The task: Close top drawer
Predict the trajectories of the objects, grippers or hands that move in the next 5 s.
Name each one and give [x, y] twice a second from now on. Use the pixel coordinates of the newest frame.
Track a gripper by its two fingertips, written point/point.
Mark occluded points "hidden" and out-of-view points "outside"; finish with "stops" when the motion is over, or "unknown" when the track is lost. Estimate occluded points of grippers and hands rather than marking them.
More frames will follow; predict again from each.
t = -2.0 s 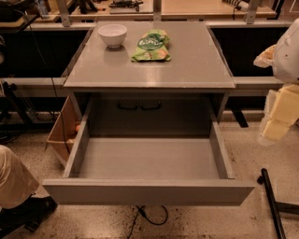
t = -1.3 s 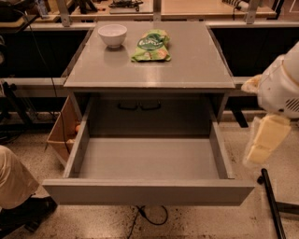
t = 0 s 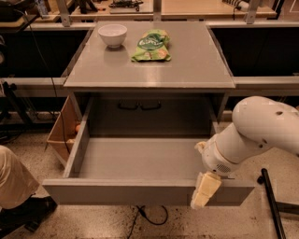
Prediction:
gray drawer: [149, 152] [149, 152] [149, 152] [148, 150] [148, 145] [148, 137] [148, 134] [148, 131] [148, 126] [148, 121] [148, 121]
robot gripper with yellow fingers: [196, 206]/[196, 147] [186, 207]/[188, 148] [175, 203]/[178, 148] [164, 191]/[166, 152] [155, 179]/[155, 160] [144, 167]/[145, 151] [131, 166]/[131, 137] [124, 157]/[124, 136] [120, 144]/[119, 133] [121, 134]/[120, 130] [130, 131]/[129, 127]

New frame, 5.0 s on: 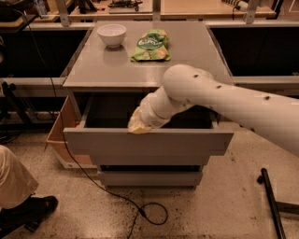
gray drawer: [148, 121] [148, 121] [148, 121] [148, 120] [148, 119] [148, 116] [148, 112] [149, 109] stops
robot gripper with yellow fingers: [130, 131]/[129, 127] [128, 136]/[126, 133] [127, 140]/[125, 136] [126, 140]/[125, 137] [127, 137]/[126, 133] [125, 132]/[125, 129] [121, 124]/[120, 121] [118, 121]/[118, 117] [116, 119]/[116, 115] [117, 118]/[117, 115] [123, 121]/[123, 117]

